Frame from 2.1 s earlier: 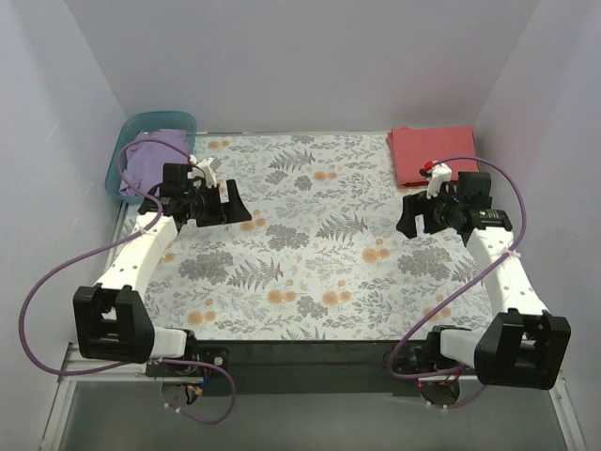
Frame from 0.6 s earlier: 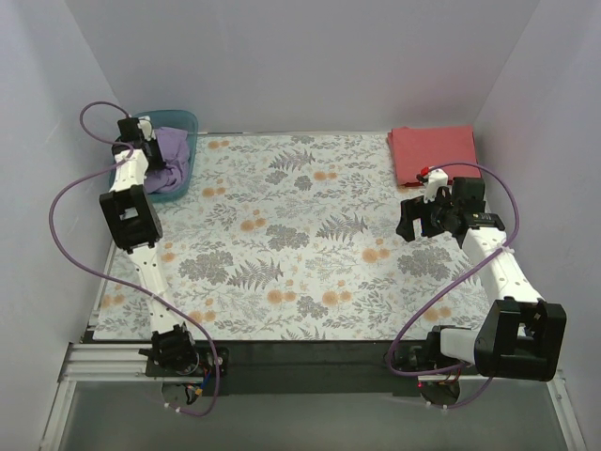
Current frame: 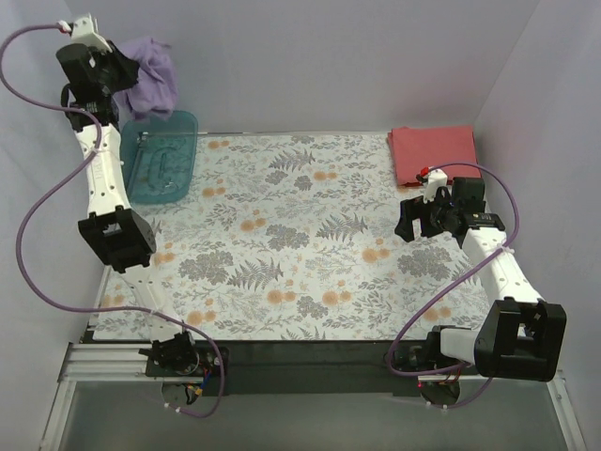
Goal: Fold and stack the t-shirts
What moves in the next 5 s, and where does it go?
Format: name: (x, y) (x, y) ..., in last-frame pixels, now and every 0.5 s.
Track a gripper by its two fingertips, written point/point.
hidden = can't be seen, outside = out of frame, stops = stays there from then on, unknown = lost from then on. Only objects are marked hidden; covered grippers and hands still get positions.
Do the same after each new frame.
purple t-shirt: (148, 78) (261, 131) (294, 220) (294, 220) (294, 220) (300, 212) (320, 189) (317, 214) (318, 230) stops
robot's left gripper: (136, 64)/(139, 63) (217, 102)/(235, 105) (240, 216)/(259, 223) (245, 188)/(266, 195) (258, 183)/(279, 185) (280, 169)/(281, 169) (246, 170)/(247, 171) (211, 216)/(227, 225) (236, 216)/(256, 225) (231, 219)/(252, 228) (228, 221)/(249, 230)
robot's right gripper: (396, 230)/(422, 221) (395, 226)/(420, 217) (389, 230)/(410, 221) (351, 216)/(366, 212) (335, 218)/(348, 215) (348, 202)/(348, 202) (371, 194)/(371, 194) (385, 232)/(391, 221) (385, 235)/(394, 228) (385, 250)/(394, 244) (385, 225)/(394, 218)

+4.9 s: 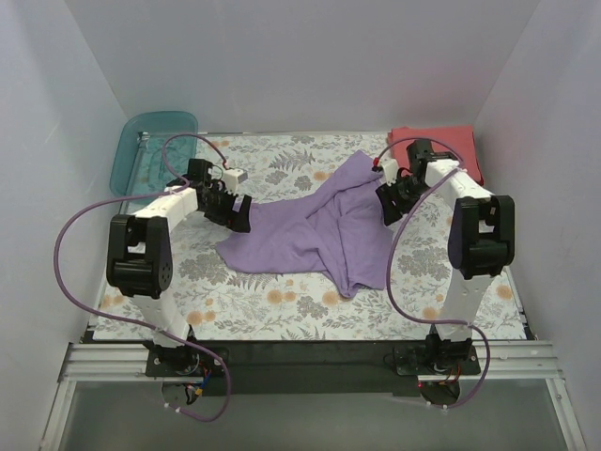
purple t-shirt: (318, 230) (318, 230) (318, 230) (320, 231) (320, 231) (320, 231) (320, 231) (320, 231) (320, 231) (320, 224) (320, 218)
robot's left gripper: (229, 221)/(250, 230) (222, 221)/(243, 229) (206, 224)/(226, 231) (258, 191)/(268, 196) (276, 194)/(284, 196) (281, 195)/(289, 197) (286, 198)/(291, 200) (287, 199)/(291, 201) (286, 203)/(288, 204) (281, 185)/(282, 185) (250, 173)/(251, 174)
robot's right gripper: (385, 225)/(395, 217) (382, 236)/(390, 229) (386, 243)/(386, 243) (407, 250)/(407, 250) (406, 253)/(406, 253) (405, 255)/(405, 255) (405, 255)/(405, 255) (407, 255)/(407, 255) (407, 255)/(407, 255) (410, 243)/(410, 243) (420, 232)/(420, 232)

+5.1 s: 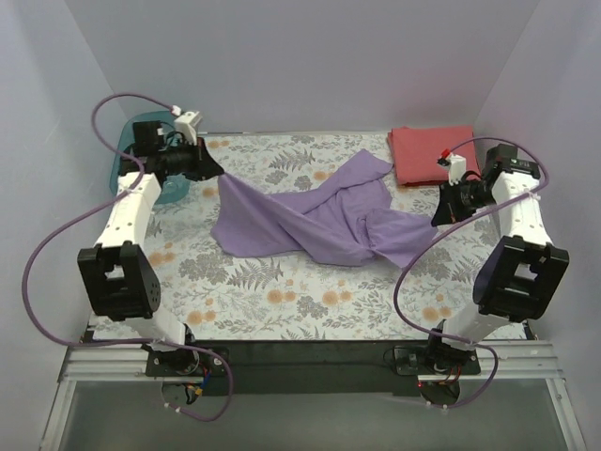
purple t-shirt: (320, 217) (312, 176) (314, 160) (321, 177) (324, 149) (324, 114) (317, 170) (317, 191) (311, 215) (306, 217) (306, 218)
robot's left gripper: (225, 170)/(226, 170) (180, 96)/(182, 96) (98, 51)/(101, 51) (156, 54)/(158, 54) outside (180, 105)/(181, 105) (201, 178)/(203, 178) (204, 227)/(205, 228) (204, 270)/(205, 271) (194, 258)/(195, 259) (195, 268)/(196, 269)
robot's right gripper: (431, 223)/(431, 223) (476, 115)/(476, 115) (540, 80)/(540, 80) (519, 49)/(519, 49) outside (456, 98)/(456, 98) (435, 168)/(435, 168) (436, 240)/(436, 240) (436, 292)/(436, 292) (417, 266)/(417, 266) (415, 301)/(415, 301)

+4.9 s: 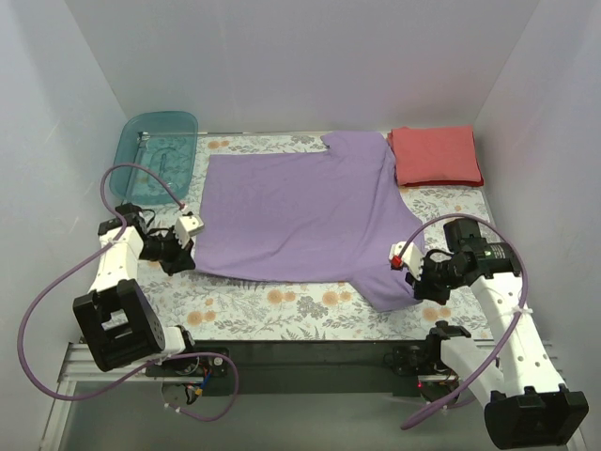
purple t-shirt: (306, 218) (306, 222) (304, 225) (302, 231) (302, 231) (302, 232) (301, 236) (300, 244) stops
robot's left gripper: (195, 265)/(196, 266) (195, 274)/(196, 275) (194, 281)/(194, 282) (188, 264)/(193, 277) (196, 238)/(204, 245) (201, 253)/(209, 257) (191, 259)/(199, 264) (189, 266)/(196, 269) (185, 241)/(197, 247) (209, 175)/(224, 179) (213, 174)/(229, 178)
robot's right gripper: (415, 296)/(415, 296) (412, 310)/(412, 310) (410, 311)/(410, 311) (410, 311)/(413, 296) (410, 264)/(414, 257) (413, 273)/(416, 270) (417, 284)/(419, 281) (419, 297)/(421, 293) (411, 252)/(414, 247) (387, 144)/(393, 140) (373, 150)/(383, 144)

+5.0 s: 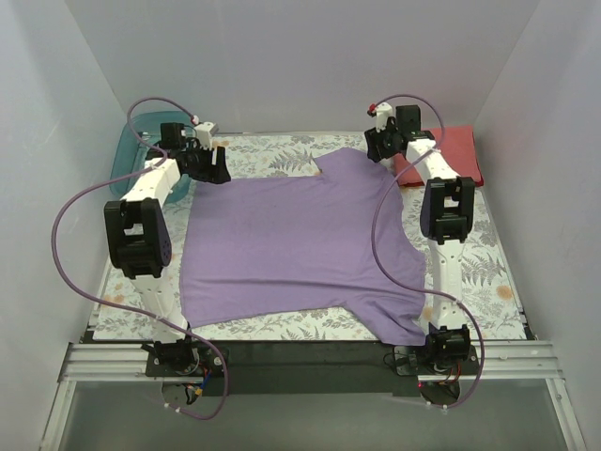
robot's left gripper: (215, 175)/(231, 178) (218, 178)/(236, 182) (216, 172)/(235, 176) (213, 166)/(226, 171) (211, 172)/(220, 181) (206, 173)/(214, 183) (207, 176)/(211, 184) (210, 182)/(211, 183) (210, 182)/(210, 183) (208, 176)/(208, 177) (204, 176)/(205, 177)
robot's right gripper: (369, 156)/(381, 149) (368, 164)/(381, 157) (366, 165)/(375, 161) (369, 164)/(369, 164) (369, 165)/(369, 165) (369, 165)/(369, 165) (369, 165)/(369, 165) (369, 165)/(369, 165) (370, 149)/(370, 149) (373, 150)/(373, 150) (375, 150)/(375, 150)

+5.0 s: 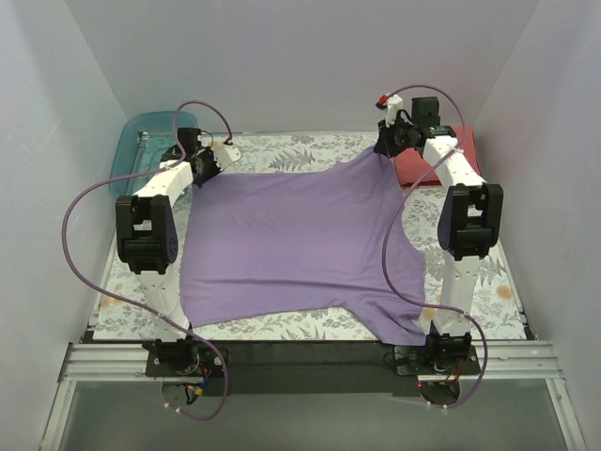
purple t-shirt: (300, 242) (300, 243) (300, 246) (300, 253) (301, 261) stops
robot's left gripper: (205, 175)/(205, 177) (201, 177)/(202, 178) (201, 184)/(202, 186) (195, 183)/(196, 185) (195, 199)/(196, 200) (196, 217)/(196, 218) (197, 235)/(198, 238) (224, 194)/(230, 206) (293, 204)/(299, 214) (314, 206)/(321, 215) (327, 197)/(334, 205)
robot's right gripper: (375, 150)/(375, 150) (378, 156)/(378, 156) (380, 168)/(380, 168) (382, 180)/(382, 180) (382, 196)/(382, 196) (383, 213)/(383, 213) (384, 234)/(385, 233) (393, 220)/(400, 215) (401, 200)/(409, 200) (398, 205)/(404, 206) (403, 204)/(403, 204)

